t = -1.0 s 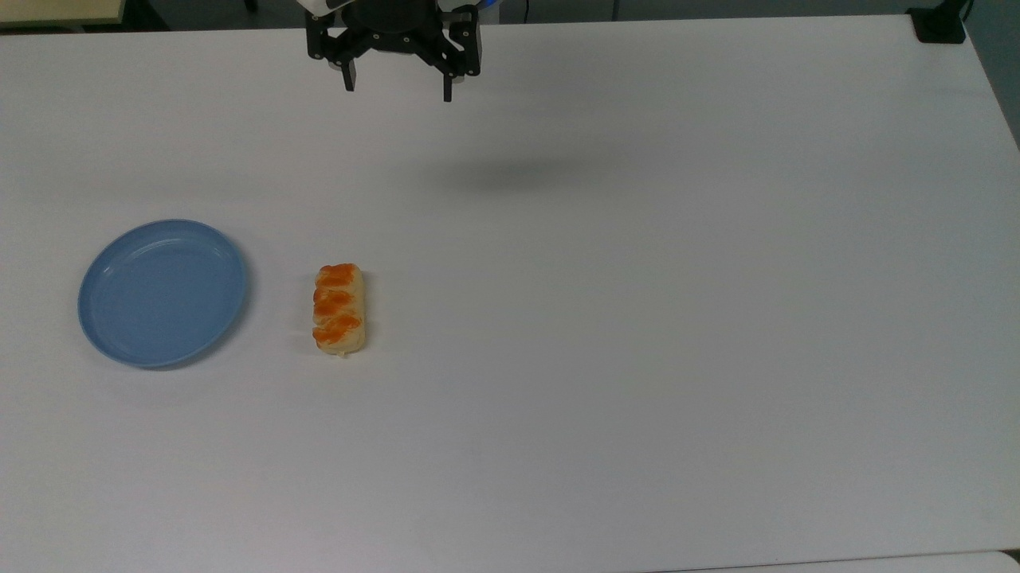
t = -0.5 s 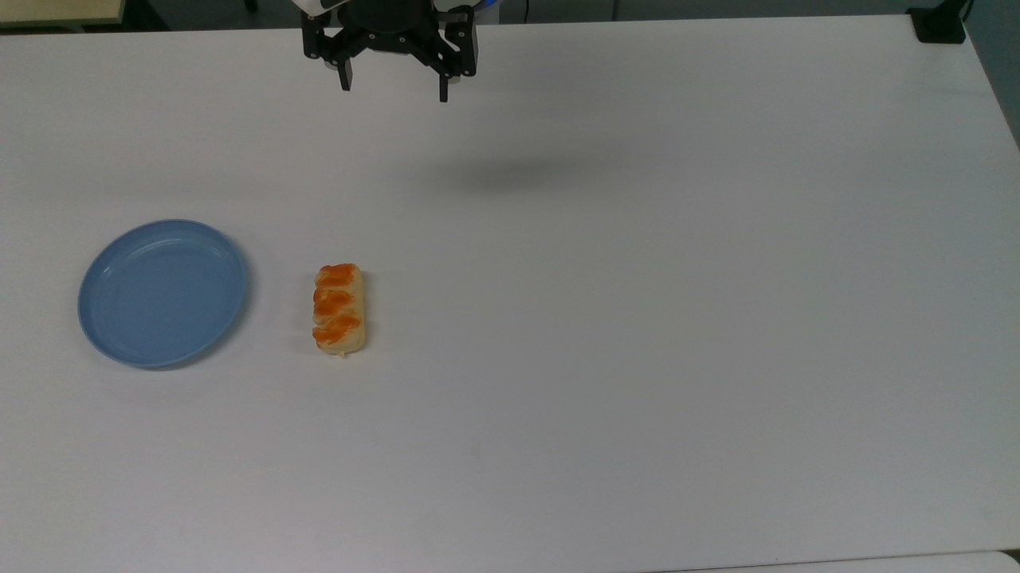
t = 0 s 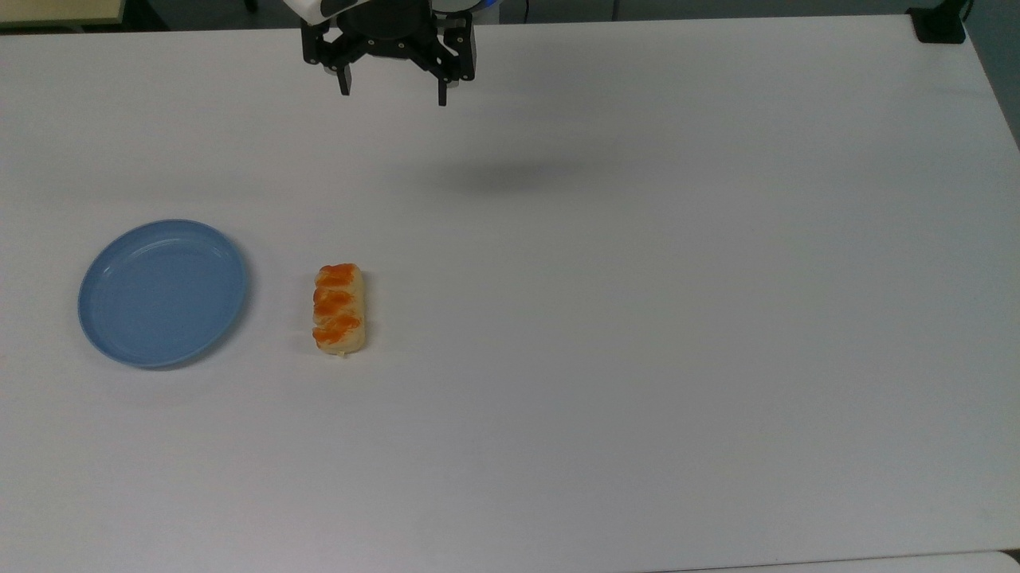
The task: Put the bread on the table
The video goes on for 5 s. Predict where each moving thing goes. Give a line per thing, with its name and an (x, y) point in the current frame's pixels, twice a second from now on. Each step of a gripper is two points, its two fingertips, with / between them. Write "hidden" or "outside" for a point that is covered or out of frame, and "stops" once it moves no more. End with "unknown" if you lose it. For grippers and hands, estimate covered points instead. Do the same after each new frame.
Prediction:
golden bread roll: (339, 309) (339, 309) (339, 309) (339, 309) (339, 309) (339, 309) (341, 311) (351, 312) (360, 314) (368, 317) (368, 317)
gripper: (349, 85)/(436, 94) (309, 150)/(393, 156) (319, 259)/(393, 264) (307, 286)/(378, 292) (305, 303)/(375, 309) (311, 306)/(369, 311) (326, 310)/(355, 313) (337, 310)/(366, 313) (344, 310)/(374, 314) (327, 305)/(390, 313) (323, 301)/(394, 310)

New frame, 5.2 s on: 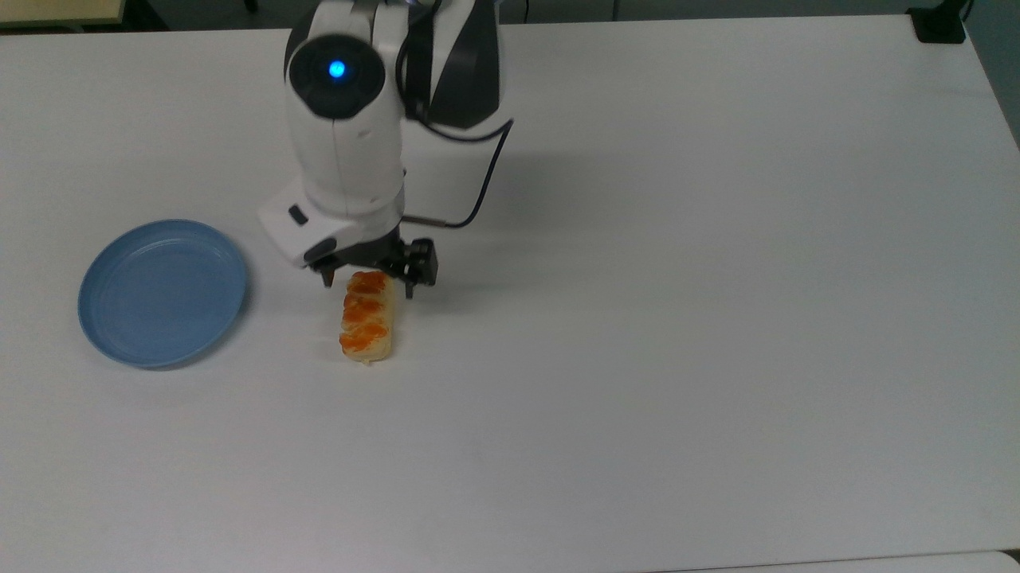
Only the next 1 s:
gripper: (331, 282)/(405, 292) (348, 131)/(433, 144) (339, 59)/(427, 73)

